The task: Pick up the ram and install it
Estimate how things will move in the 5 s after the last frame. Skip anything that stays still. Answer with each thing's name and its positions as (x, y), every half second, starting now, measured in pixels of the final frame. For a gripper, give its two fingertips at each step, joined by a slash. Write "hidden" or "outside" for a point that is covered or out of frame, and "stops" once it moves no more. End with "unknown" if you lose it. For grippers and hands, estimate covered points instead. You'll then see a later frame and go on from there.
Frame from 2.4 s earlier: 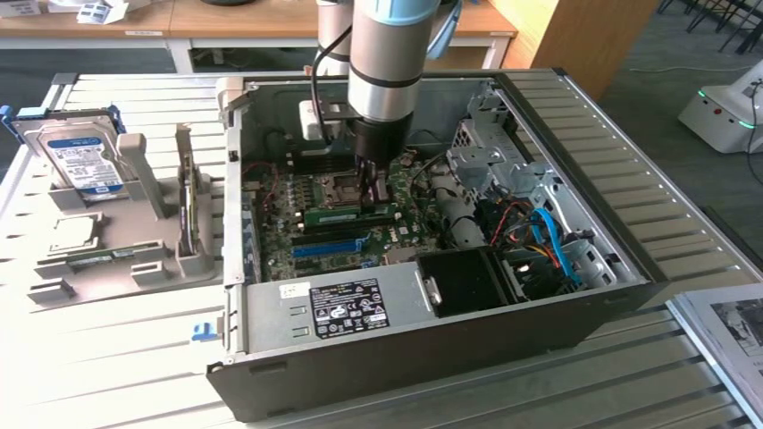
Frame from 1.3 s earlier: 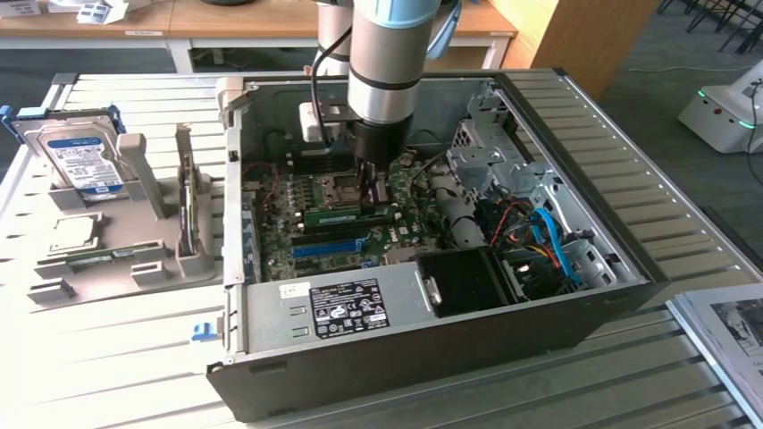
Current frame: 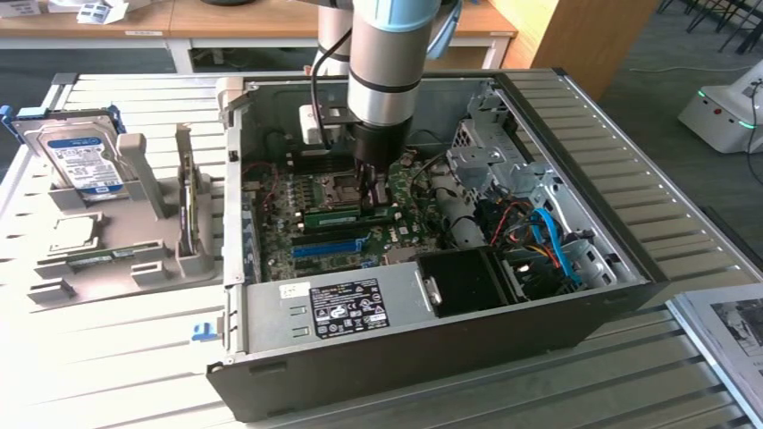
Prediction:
black robot gripper: (367, 216)/(366, 211) (367, 216)/(366, 211) (367, 217)/(366, 212) (367, 217)/(366, 212) (367, 218)/(366, 210) (368, 218)/(366, 208) (368, 217)/(366, 206) (369, 214)/(366, 204) (369, 212)/(367, 201) stops

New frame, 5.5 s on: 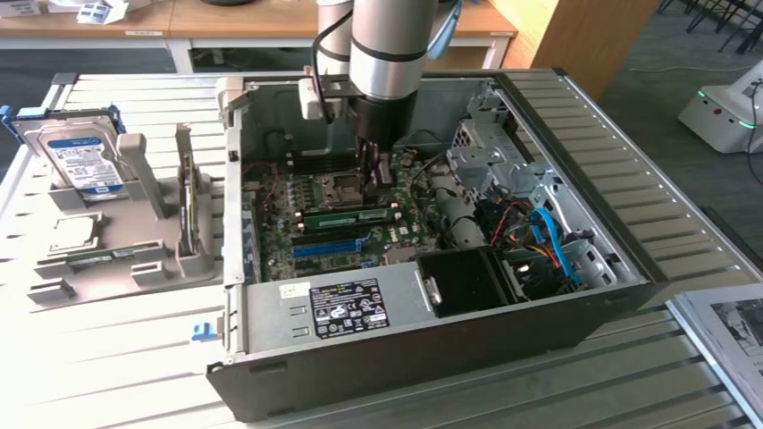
black robot gripper: (371, 203)/(367, 192) (371, 200)/(368, 189) (371, 198)/(368, 187) (372, 195)/(368, 185) (372, 193)/(368, 182) (372, 190)/(369, 179) (373, 187)/(369, 177) (373, 185)/(370, 174) (374, 183)/(370, 172) stops

